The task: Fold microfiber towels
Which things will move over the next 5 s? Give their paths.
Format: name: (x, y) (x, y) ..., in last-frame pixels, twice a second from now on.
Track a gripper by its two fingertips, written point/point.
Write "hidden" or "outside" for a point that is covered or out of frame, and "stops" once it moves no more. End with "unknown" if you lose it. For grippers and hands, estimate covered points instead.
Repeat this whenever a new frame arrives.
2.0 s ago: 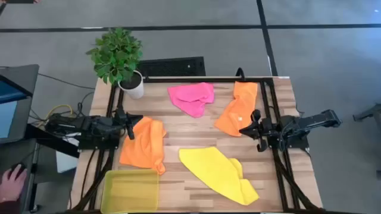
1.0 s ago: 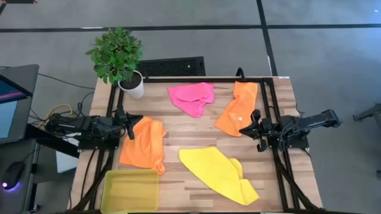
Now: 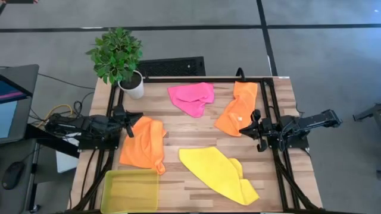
robot's left gripper: (143, 113)/(143, 113) (140, 106)/(141, 106) (150, 98)/(150, 98) (162, 97)/(162, 97) (177, 107)/(177, 107) (173, 100)/(176, 102) (165, 99)/(168, 101) (176, 97)/(179, 98) (178, 102)/(181, 105) (179, 106)/(182, 109) (181, 116)/(184, 118)
robot's right gripper: (240, 132)/(240, 130) (240, 132)/(240, 130) (240, 132)/(240, 130) (240, 129)/(240, 127) (242, 127)/(241, 125) (242, 124)/(241, 122) stops

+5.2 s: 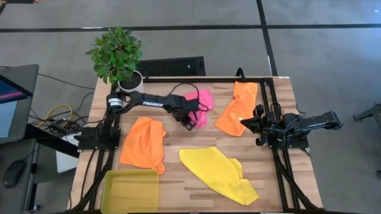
pink microfiber towel: (193, 108) (193, 113) (192, 113) (192, 114) (192, 114) (192, 115) stops
robot's left gripper: (183, 121)/(185, 124) (183, 121)/(186, 123) (165, 106)/(169, 108) (164, 109)/(168, 110) (165, 110)/(167, 111) (167, 113)/(167, 113) (171, 121)/(171, 121) stops
robot's right gripper: (241, 122)/(241, 120) (241, 122)/(241, 120) (241, 122)/(241, 120) (241, 122)/(241, 120) (241, 122)/(241, 120) (240, 122)/(240, 121) (230, 128)/(230, 128) (220, 129)/(221, 124) (213, 130)/(212, 125) (211, 132)/(211, 131) (215, 128)/(215, 128)

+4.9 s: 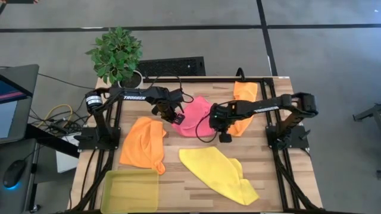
pink microfiber towel: (194, 118) (193, 110) (185, 102) (176, 93) (164, 92) (164, 97) (166, 98) (169, 99) (172, 101) stops
robot's left gripper: (173, 123)/(173, 123) (168, 105)/(168, 105) (162, 88)/(162, 88) (158, 70)/(158, 70) (159, 77)/(159, 77) (161, 79)/(161, 79) (165, 83)/(165, 83) stops
robot's right gripper: (215, 130)/(215, 130) (215, 109)/(215, 109) (218, 86)/(218, 85) (225, 68)/(225, 68) (223, 79)/(223, 79) (196, 97)/(196, 94) (173, 102)/(174, 93) (168, 94)/(171, 85) (169, 89)/(172, 81) (168, 87)/(171, 80) (166, 92)/(169, 85)

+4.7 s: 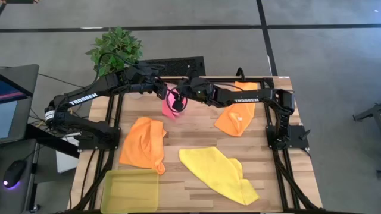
robot's left gripper: (166, 84)/(166, 84) (166, 84)/(166, 84) (166, 83)/(166, 83) (167, 85)/(167, 85) (169, 85)/(169, 85) (170, 85)/(170, 85) (166, 78)/(166, 78) stops
robot's right gripper: (167, 90)/(170, 83) (167, 89)/(170, 82) (166, 92)/(169, 85) (167, 90)/(170, 84) (170, 93)/(173, 86) (174, 99)/(176, 93) (178, 103)/(180, 97) (181, 107)/(182, 100) (177, 109)/(178, 104) (175, 112)/(176, 106) (173, 114)/(174, 109)

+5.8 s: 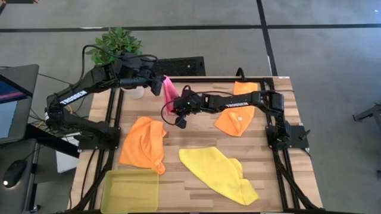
pink microfiber towel: (171, 98) (176, 101) (182, 102) (191, 95) (191, 80) (191, 88) (191, 101) (191, 110) (191, 113) stops
robot's left gripper: (165, 77)/(165, 77) (160, 82)/(160, 82) (159, 89)/(159, 89) (167, 83)/(167, 83) (164, 69)/(164, 69) (164, 81)/(164, 81) (166, 96)/(166, 96) (167, 116)/(167, 116) (167, 122)/(167, 122) (166, 114)/(166, 114) (166, 114)/(166, 114)
robot's right gripper: (171, 111)/(171, 110) (187, 105)/(187, 105) (206, 89)/(206, 89) (216, 75)/(216, 75) (216, 62)/(216, 62) (215, 78)/(215, 78) (213, 94)/(213, 94) (213, 115)/(213, 115) (214, 117)/(214, 117) (213, 111)/(213, 111) (213, 108)/(213, 107)

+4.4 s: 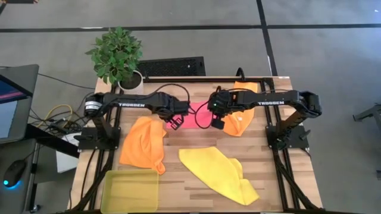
pink microfiber towel: (190, 115) (190, 115) (190, 115) (190, 115) (190, 115) (190, 115) (190, 115) (190, 115) (189, 115) (187, 115) (182, 115)
robot's left gripper: (166, 115)/(166, 115) (166, 114)/(166, 114) (164, 112)/(164, 112) (163, 109)/(164, 110) stops
robot's right gripper: (214, 112)/(214, 112) (212, 107)/(212, 107) (210, 109)/(210, 109) (210, 109)/(210, 106) (208, 112)/(209, 104) (210, 127)/(207, 119) (212, 126)/(209, 117) (212, 124)/(210, 115) (212, 124)/(210, 117) (207, 118)/(207, 116) (192, 114)/(192, 114)

